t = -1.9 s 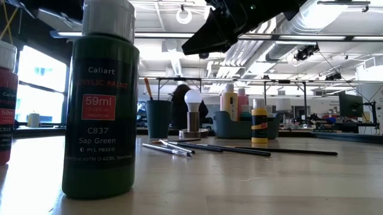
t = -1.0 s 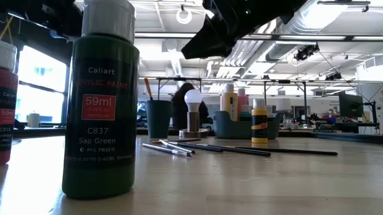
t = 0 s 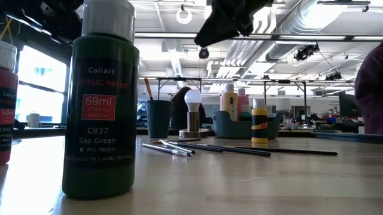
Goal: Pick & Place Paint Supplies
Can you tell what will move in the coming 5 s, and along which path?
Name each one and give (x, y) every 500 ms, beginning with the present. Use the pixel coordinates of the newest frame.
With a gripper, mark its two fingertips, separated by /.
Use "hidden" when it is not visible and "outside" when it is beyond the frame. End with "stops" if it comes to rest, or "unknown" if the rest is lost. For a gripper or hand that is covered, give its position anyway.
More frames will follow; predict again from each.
robot's left gripper: (105, 31)/(105, 31) (103, 34)/(103, 34) (106, 36)/(106, 36) (106, 35)/(106, 35) (106, 36)/(106, 36) stops
robot's right gripper: (197, 43)/(201, 46) (198, 61)/(202, 65) (189, 57)/(193, 61) (188, 108)/(193, 109) (191, 116)/(196, 118) (194, 130)/(199, 130) (195, 143)/(200, 143) (193, 142)/(199, 143) (190, 121)/(197, 123) (198, 128)/(206, 129) (199, 141)/(206, 141)

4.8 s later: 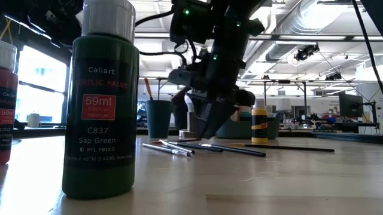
black paintbrush with silver ferrule: (232, 149) (232, 149) (232, 149) (237, 149) (236, 140) (220, 99) (199, 66) (178, 33) (165, 11) stops
robot's left gripper: (105, 38)/(105, 38) (105, 38)/(104, 38) (105, 38)/(104, 38) (104, 38)/(104, 38) (102, 42)/(102, 42) (106, 36)/(106, 36) (118, 14)/(118, 14) outside outside outside outside
robot's right gripper: (200, 137)/(207, 137) (198, 148)/(206, 148) (200, 147)/(201, 147) (201, 145)/(202, 145) (200, 138)/(200, 138) (186, 81)/(186, 81) (165, 11)/(165, 11) outside outside stops

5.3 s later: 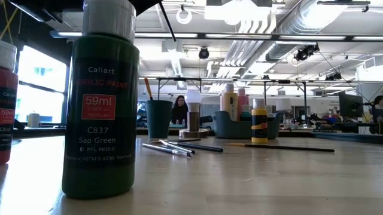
black paintbrush with silver ferrule: (164, 13) (163, 10) (163, 10) (160, 28) (154, 55) (150, 82) (152, 99) (153, 105) (155, 110) stops
robot's left gripper: outside outside outside (160, 3)/(161, 3) (155, 35)/(155, 34) (154, 67)/(154, 67) (160, 84)/(161, 84) (159, 86)/(160, 86) (157, 87)/(162, 85) (157, 88)/(162, 87) (157, 64)/(161, 63)
robot's right gripper: outside outside outside outside outside (199, 2)/(200, 7) (199, 1)/(200, 6) (199, 1)/(200, 6) (199, 0)/(200, 5) (199, 1)/(200, 5) (201, 4)/(202, 9)

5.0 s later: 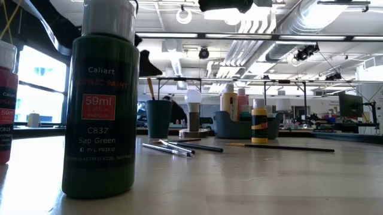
robot's left gripper: (157, 64)/(161, 63) (143, 43)/(146, 40) (137, 46)/(139, 39) (138, 42)/(136, 34) (134, 41)/(129, 34) (134, 42)/(129, 35) (135, 43)/(131, 38) stops
robot's right gripper: (201, 4)/(202, 9) (201, 4)/(202, 9) (202, 6)/(203, 10) (220, 13)/(220, 19) (220, 14)/(219, 20) (219, 12)/(218, 18) (216, 9)/(216, 15) stops

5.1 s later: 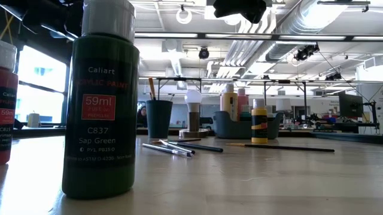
robot's right gripper: (216, 9)/(216, 15) (216, 9)/(216, 15) (215, 7)/(215, 13) (208, 3)/(209, 10) (216, 36)/(218, 41) (215, 89)/(218, 92) (223, 122)/(226, 122) (227, 139)/(230, 139) (227, 139)/(230, 139) (231, 136)/(233, 137) (195, 89)/(197, 94)

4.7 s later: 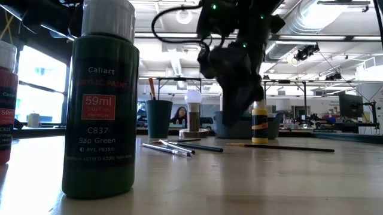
long black paintbrush with gold ferrule: (280, 148) (280, 148) (280, 148) (280, 148) (280, 148) (280, 148) (280, 148) (280, 148) (276, 146) (271, 143) (251, 122)
robot's right gripper: (225, 123)/(227, 125) (201, 95)/(202, 98) (221, 110)/(220, 111) (224, 131)/(222, 131) (231, 141)/(230, 140) (227, 143)/(227, 143) (225, 142)/(225, 142) (229, 143)/(230, 143) (229, 143)/(229, 143) (226, 142)/(226, 142) (211, 113)/(211, 113)

